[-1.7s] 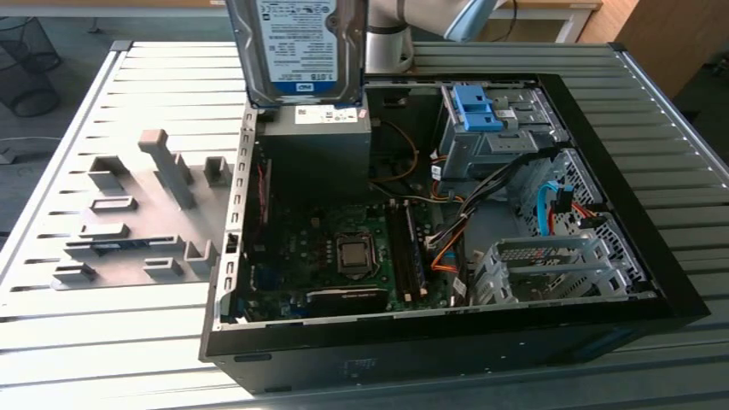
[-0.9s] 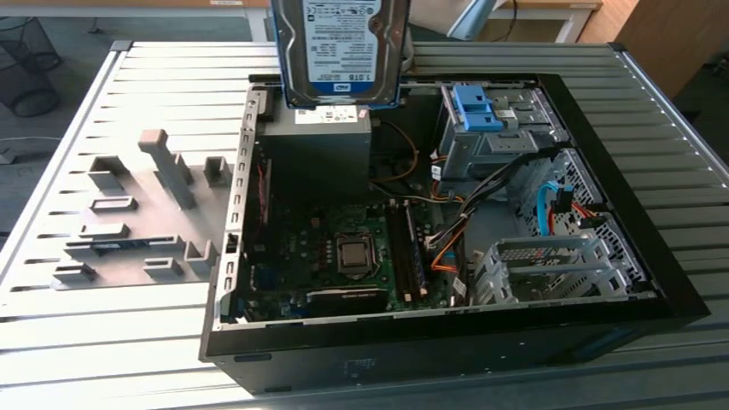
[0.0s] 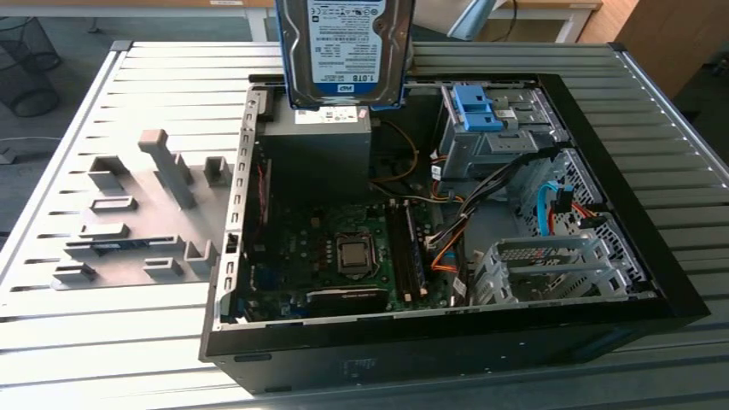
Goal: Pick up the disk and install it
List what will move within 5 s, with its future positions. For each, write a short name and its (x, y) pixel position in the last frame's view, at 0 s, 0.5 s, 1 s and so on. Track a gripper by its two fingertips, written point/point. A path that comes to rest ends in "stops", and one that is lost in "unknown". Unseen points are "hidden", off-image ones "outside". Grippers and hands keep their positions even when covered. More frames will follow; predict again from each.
hard drive in blue caddy: (345, 20) (345, 23) (345, 27) (346, 33) (347, 39) (347, 44) (351, 53) (354, 62) (366, 67) (389, 68) (401, 72)
gripper: outside outside outside outside/(311, 2) outside/(311, 8) (312, 1)/(312, 20) (313, 14)/(312, 35) (314, 22)/(314, 43) (326, 24)/(326, 45) (350, 25)/(352, 46) (365, 26)/(368, 48)

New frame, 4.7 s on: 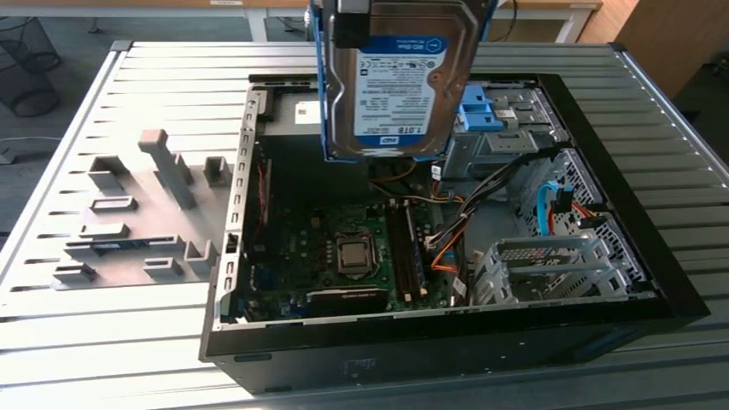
hard drive in blue caddy: (399, 68) (402, 74) (405, 80) (408, 85) (410, 89) (410, 89) (410, 89) (412, 93) (419, 100) (442, 105) (461, 109)
gripper: (358, 25)/(361, 47) (366, 27)/(369, 49) (367, 33)/(370, 56) (369, 43)/(372, 66) (370, 47)/(373, 71) (370, 47)/(373, 71) (370, 47)/(373, 71) (370, 50)/(374, 75) (375, 57)/(379, 83) (398, 62)/(404, 88) (422, 66)/(429, 92)

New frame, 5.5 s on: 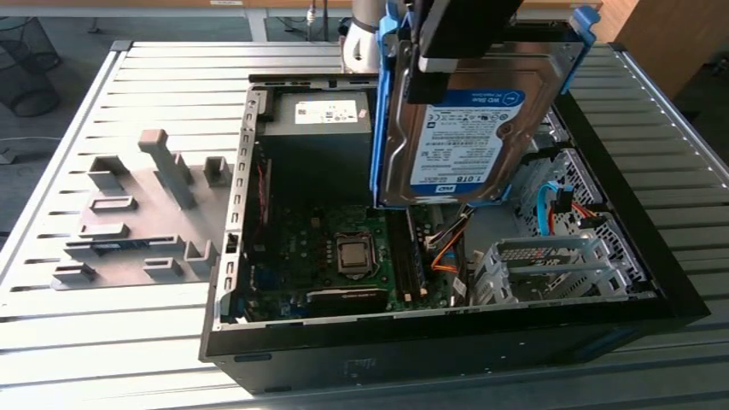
hard drive in blue caddy: (469, 115) (473, 123) (477, 126) (480, 127) (482, 128) (482, 128) (485, 133) (491, 139) (499, 146) (524, 148) (547, 149)
gripper: (424, 71)/(431, 98) (426, 80)/(433, 107) (429, 82)/(436, 110) (435, 84)/(443, 112) (435, 84)/(443, 112) (435, 84)/(443, 113) (436, 88)/(445, 117) (439, 96)/(448, 126) (450, 102)/(459, 132) (472, 105)/(484, 136) (501, 105)/(513, 135)

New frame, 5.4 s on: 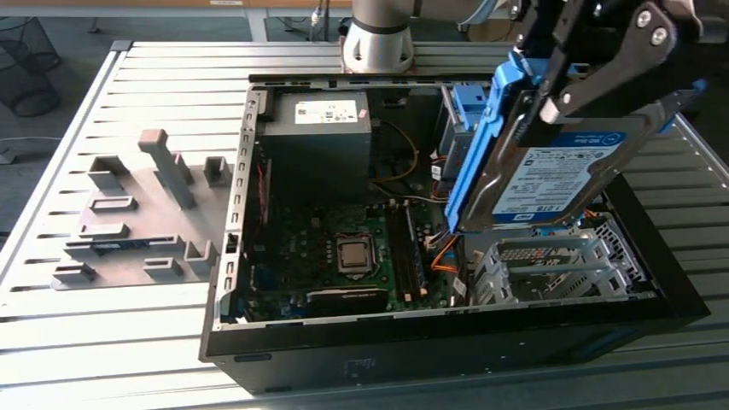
hard drive in blue caddy: (565, 149) (576, 151) (578, 151) (583, 152) (591, 154) (596, 161) (604, 170) (608, 178) (609, 186) (605, 190) (600, 195)
gripper: (519, 107)/(533, 137) (533, 110)/(547, 140) (535, 111)/(549, 140) (536, 111)/(550, 140) (549, 114)/(564, 143) (553, 122)/(568, 151) (561, 132)/(576, 161) (578, 140)/(594, 168) (578, 149)/(593, 177) (576, 156)/(591, 184) (575, 162)/(590, 189)

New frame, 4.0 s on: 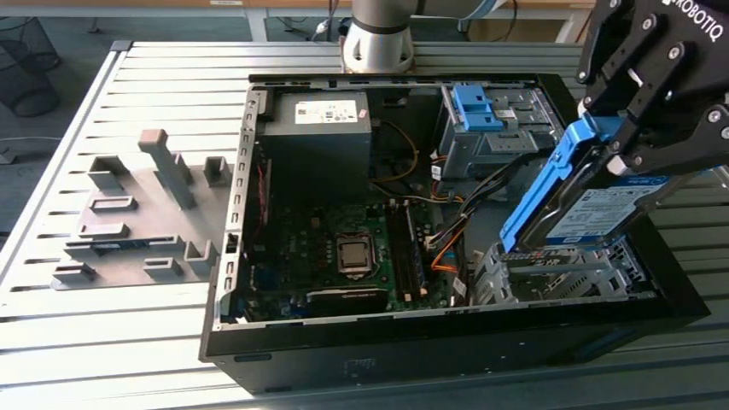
hard drive in blue caddy: (609, 186) (605, 190) (600, 195) (595, 199) (591, 203) (587, 206) (585, 208) (584, 208) (549, 256) (540, 267) (538, 269)
gripper: (578, 149)/(593, 177) (576, 156)/(591, 184) (575, 162)/(590, 189) (576, 165)/(590, 192) (574, 168)/(588, 195) (571, 172)/(584, 199) (569, 175)/(582, 202) (569, 175)/(582, 202) (564, 176)/(581, 210) (560, 184)/(575, 217) (556, 193)/(569, 222)

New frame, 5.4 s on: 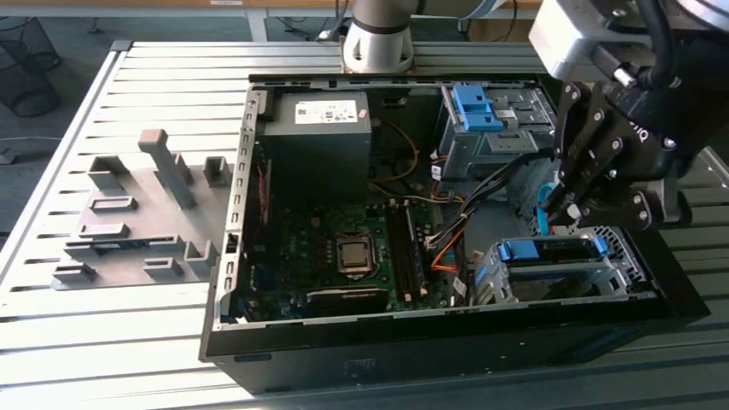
gripper: (554, 204)/(562, 221) (553, 217)/(554, 219) (551, 221)/(551, 222) (551, 221)/(551, 222) (551, 221)/(551, 222) (551, 221)/(551, 222) (570, 220)/(570, 221) (590, 222)/(590, 222) stops

